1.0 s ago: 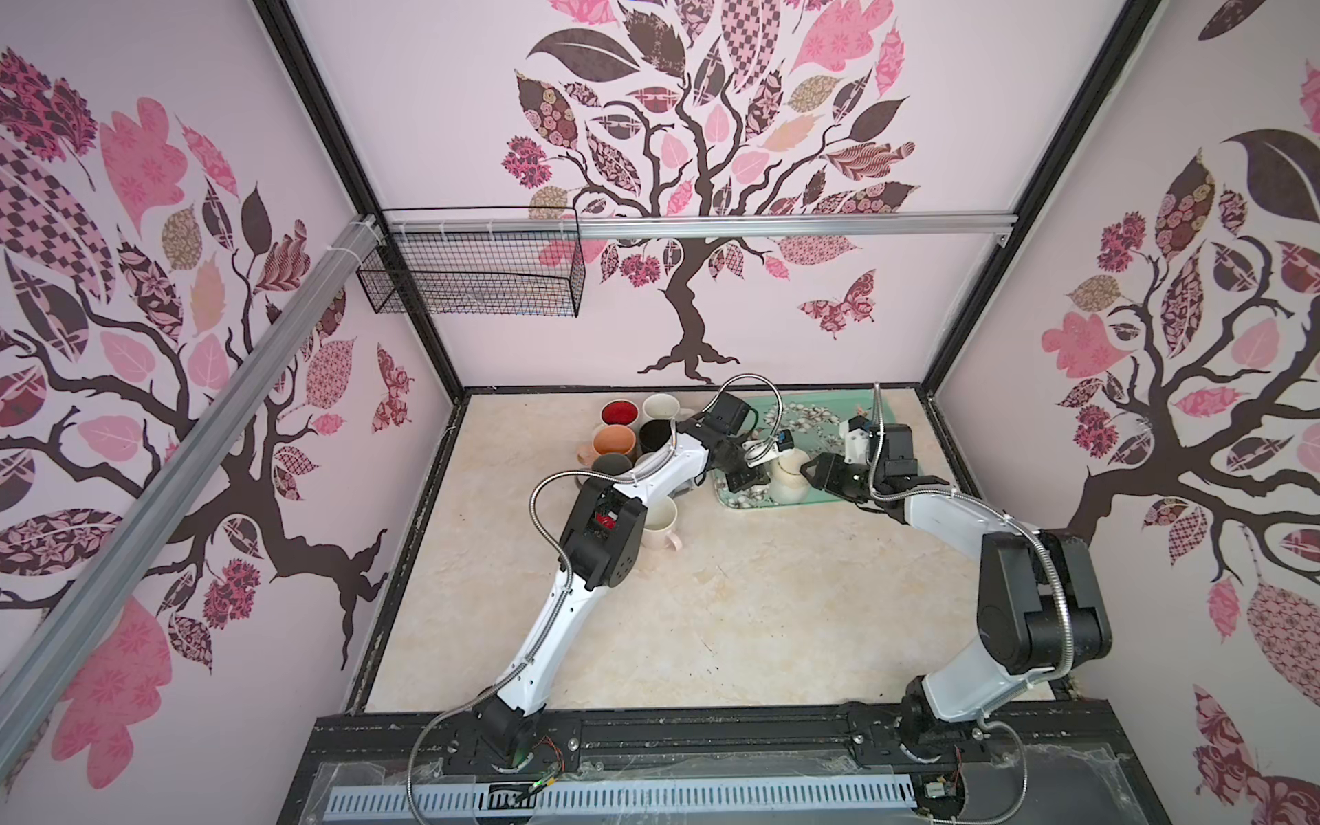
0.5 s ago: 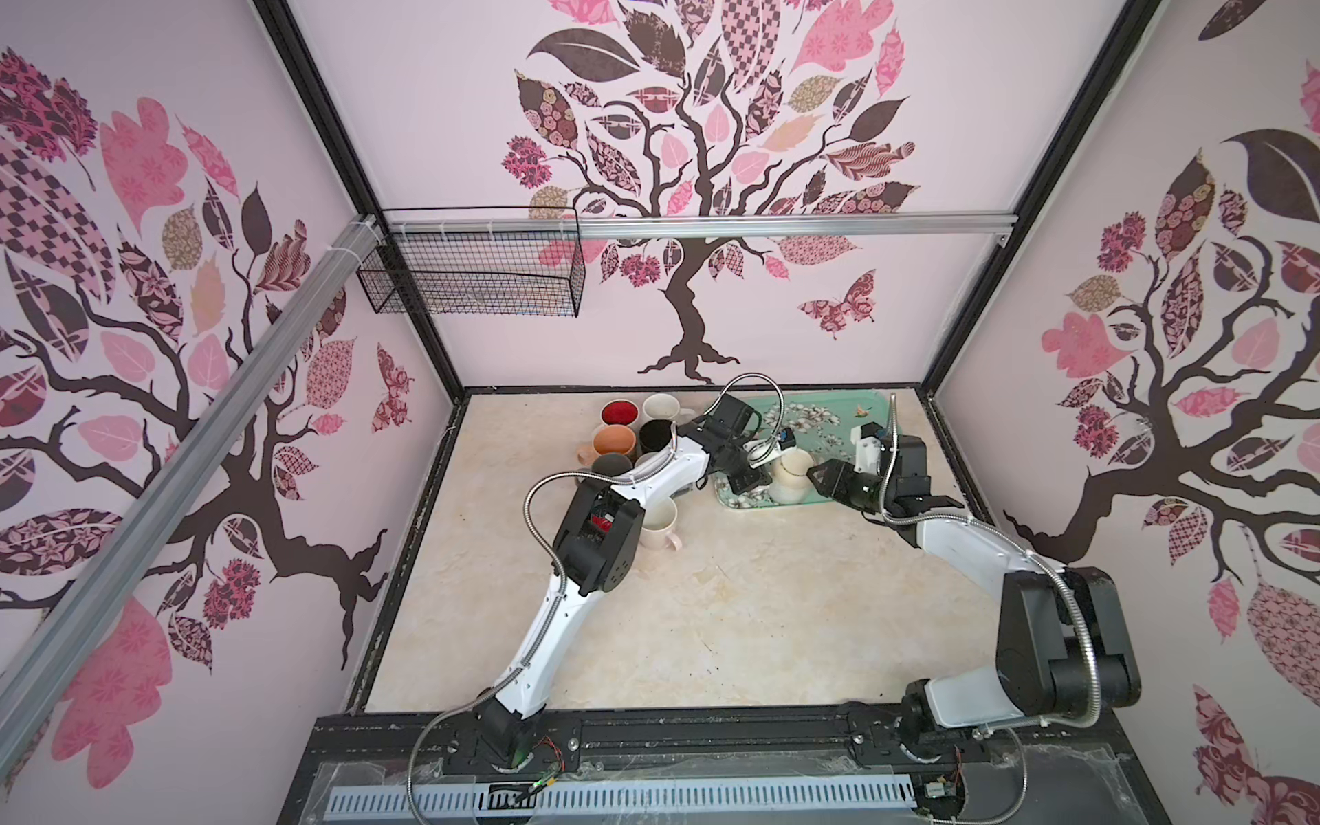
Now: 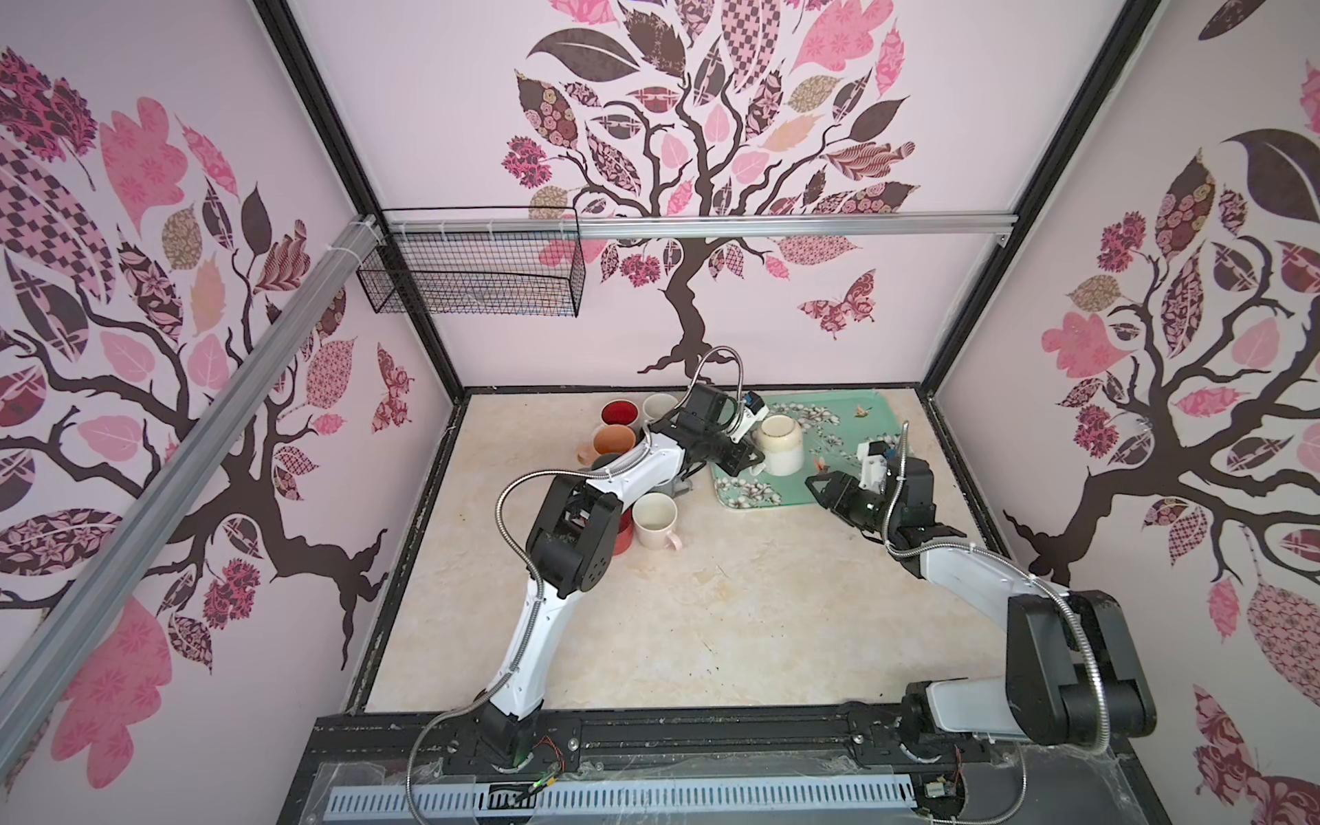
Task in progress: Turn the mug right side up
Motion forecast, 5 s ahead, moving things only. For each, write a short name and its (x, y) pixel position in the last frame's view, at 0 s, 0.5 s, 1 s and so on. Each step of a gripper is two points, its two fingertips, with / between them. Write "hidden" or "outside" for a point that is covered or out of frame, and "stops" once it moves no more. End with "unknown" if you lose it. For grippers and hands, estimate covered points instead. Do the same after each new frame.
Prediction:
cream-white mug: (780, 445) (783, 418) (780, 393) (779, 381) (792, 375) (792, 373) (788, 384) (718, 482) (655, 572) (629, 567) (625, 563)
robot's left gripper: (755, 453)/(759, 456) (763, 437)/(767, 438) (765, 407)/(768, 407) (763, 403)/(765, 401) (776, 400)/(778, 398) (780, 401)/(781, 398) (760, 416)/(768, 414) (665, 408)/(682, 413) (520, 445)/(546, 441) (490, 477)/(522, 474) (488, 487)/(526, 485)
robot's right gripper: (807, 480)/(821, 491) (806, 469)/(815, 480) (811, 453)/(814, 465) (803, 426)/(801, 438) (792, 408)/(789, 421) (787, 403)/(787, 406) (787, 412)/(787, 416) (766, 456)/(772, 457) (674, 602)/(681, 594) (651, 595)/(657, 587) (644, 588)/(658, 570)

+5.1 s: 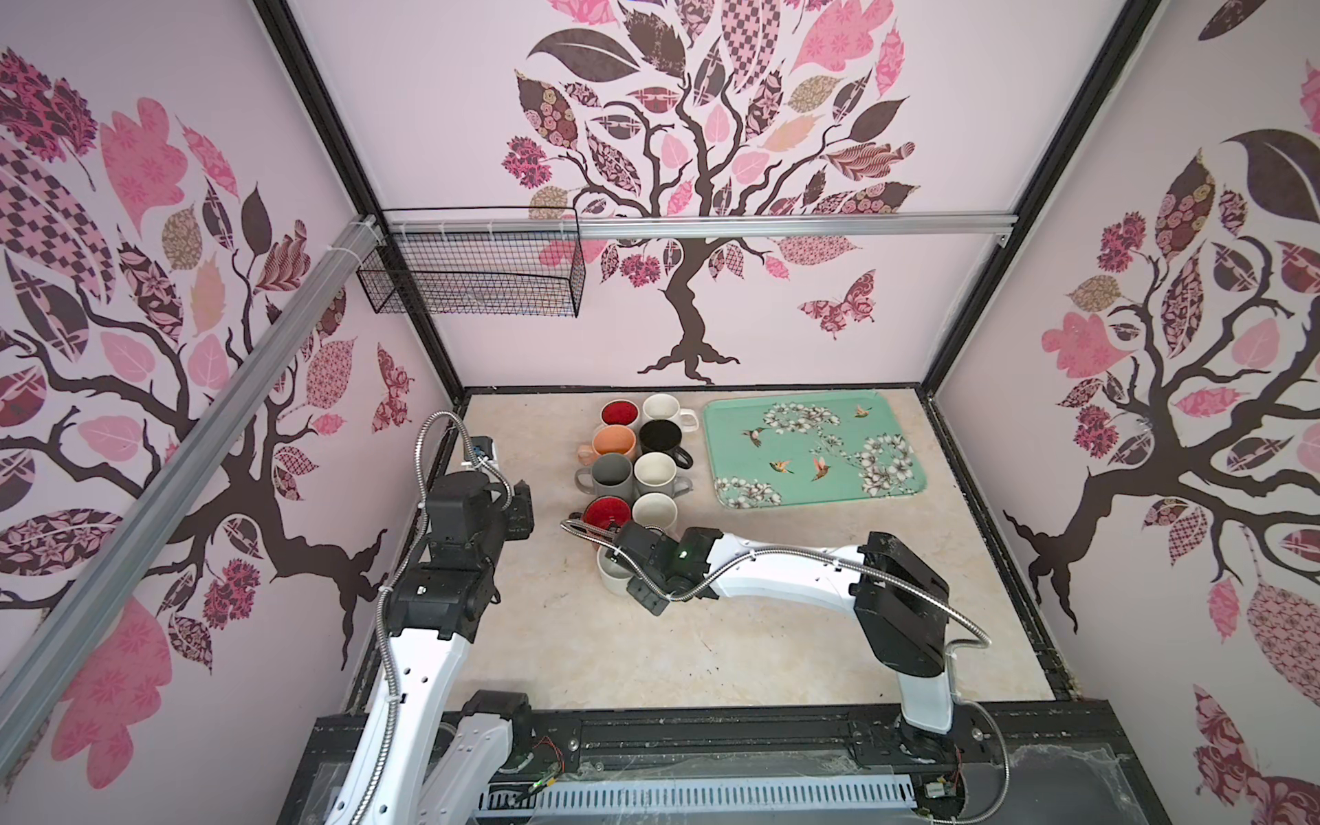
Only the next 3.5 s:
robot's left gripper: (483, 488)/(525, 485) (451, 494)/(513, 483) (454, 516)/(509, 497) (464, 522)/(514, 501) (484, 516)/(533, 500) (503, 508)/(550, 501) stops
robot's right gripper: (643, 588)/(658, 569) (673, 554)/(708, 520) (790, 490)/(844, 479) (851, 507)/(903, 513) (848, 495)/(898, 503) stops

